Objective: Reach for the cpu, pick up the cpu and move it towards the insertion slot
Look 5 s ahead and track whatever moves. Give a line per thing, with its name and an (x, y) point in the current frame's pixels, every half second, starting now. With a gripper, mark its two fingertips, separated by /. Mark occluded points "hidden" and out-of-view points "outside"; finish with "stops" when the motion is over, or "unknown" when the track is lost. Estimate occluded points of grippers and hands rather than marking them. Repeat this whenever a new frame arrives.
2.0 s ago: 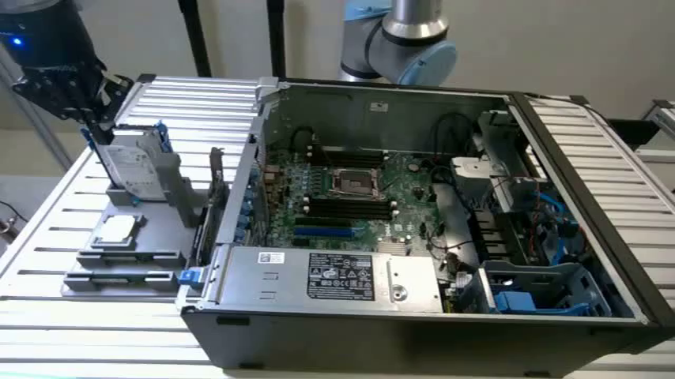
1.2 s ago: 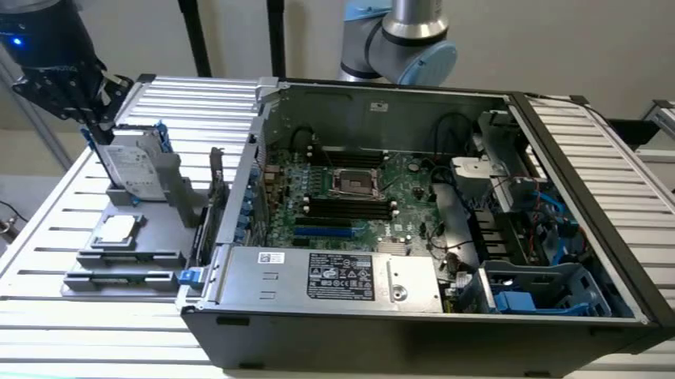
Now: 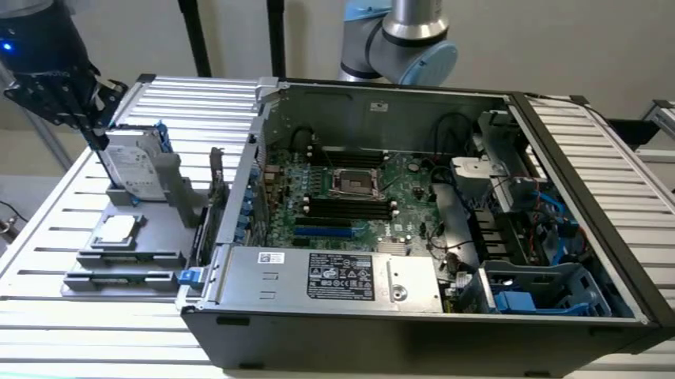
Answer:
gripper: (103, 148)/(103, 148) (94, 155)/(94, 155) (87, 158)/(86, 158) (78, 159)/(78, 159) (75, 159)/(75, 159) (80, 159)/(70, 159) (89, 158)/(59, 158) (95, 159)/(55, 159) (99, 165)/(59, 164) (102, 169)/(63, 169) (106, 174)/(68, 174)

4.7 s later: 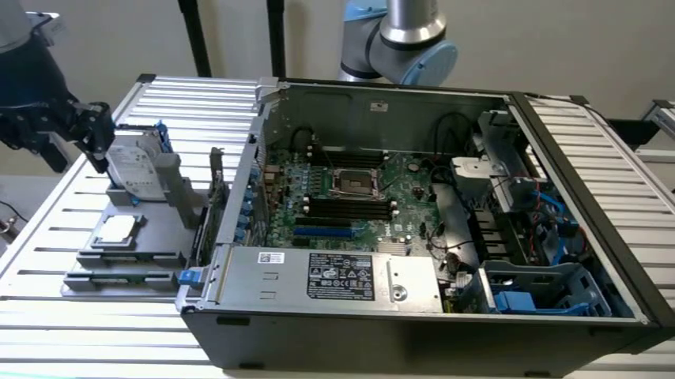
gripper: (104, 171)/(65, 171) (107, 176)/(69, 176) (110, 181)/(73, 180) (113, 185)/(76, 185) (116, 190)/(79, 189) (118, 194)/(82, 194) (120, 198)/(85, 198) (123, 202)/(88, 202) (125, 206)/(91, 206) (127, 210)/(93, 210) (128, 215)/(94, 215)

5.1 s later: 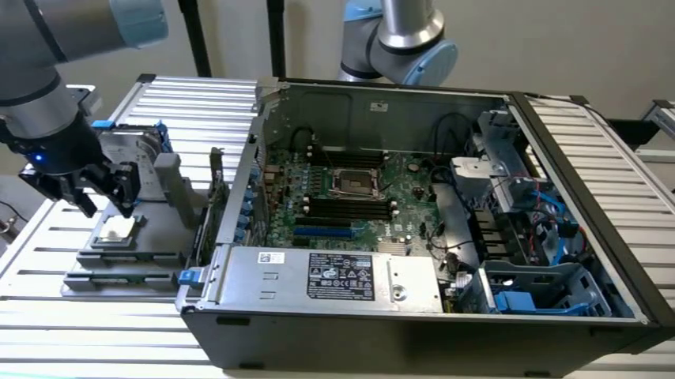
gripper: (129, 216)/(95, 216) (130, 221)/(97, 221) (132, 223)/(98, 223) (135, 224)/(97, 224) (137, 228)/(99, 228) stops

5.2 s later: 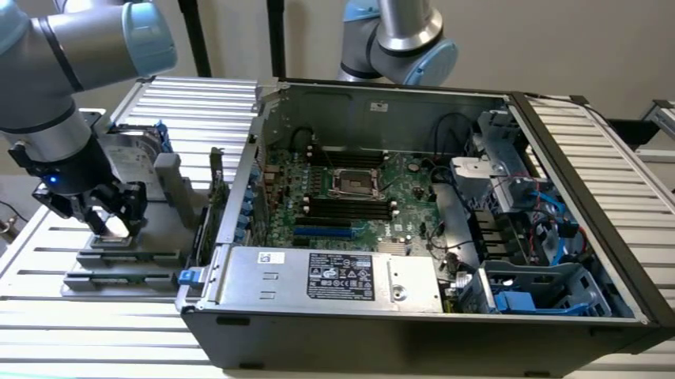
square silver CPU: (117, 228) (117, 228) (117, 228) (117, 228) (116, 227) (114, 225) (110, 219) (105, 212) (99, 203) (96, 193) (97, 182)
gripper: (137, 232)/(100, 232) (134, 233)/(103, 233) (133, 233)/(104, 233) (133, 233)/(104, 233) (132, 231)/(103, 231) (131, 229)/(101, 229) (128, 225)/(98, 225) (123, 218)/(92, 218) (119, 208)/(86, 208) (117, 198)/(83, 198) (119, 188)/(85, 187)

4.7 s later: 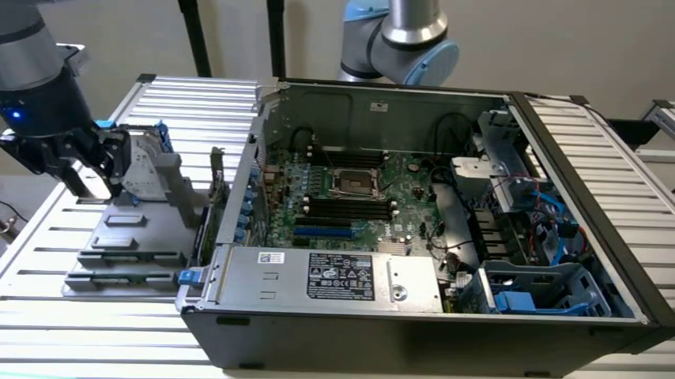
square silver CPU: (95, 188) (99, 177) (104, 167) (113, 157) (121, 147) (135, 141) (152, 138) (169, 136) (187, 135) (206, 134) (224, 133)
gripper: (117, 194)/(83, 193) (121, 183)/(86, 182) (126, 171)/(89, 170) (132, 159)/(95, 158) (145, 153)/(106, 152) (161, 149)/(122, 148) (177, 144)/(138, 143) (194, 141)/(155, 140) (213, 139)/(174, 138) (232, 138)/(193, 137) (250, 138)/(211, 137)

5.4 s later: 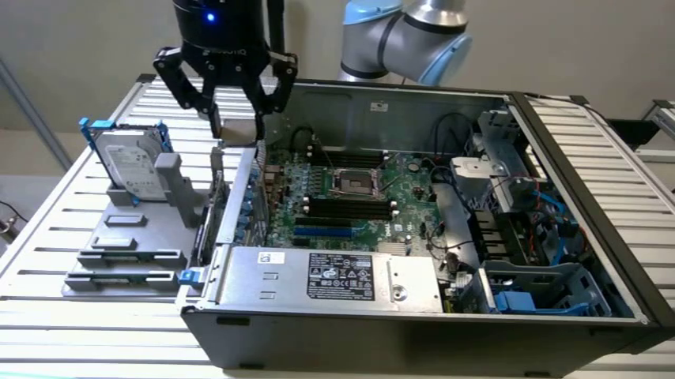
square silver CPU: (238, 133) (257, 133) (276, 132) (294, 131) (303, 125) (312, 120) (322, 115) (331, 112) (340, 112) (349, 112) (358, 112)
gripper: (263, 137)/(225, 137) (282, 138)/(245, 137) (302, 138)/(264, 137) (318, 136)/(281, 135) (327, 130)/(291, 129) (334, 123)/(299, 122) (341, 118)/(307, 117) (351, 115)/(318, 114) (365, 115)/(333, 113) (377, 116)/(346, 115) (380, 117)/(349, 115)

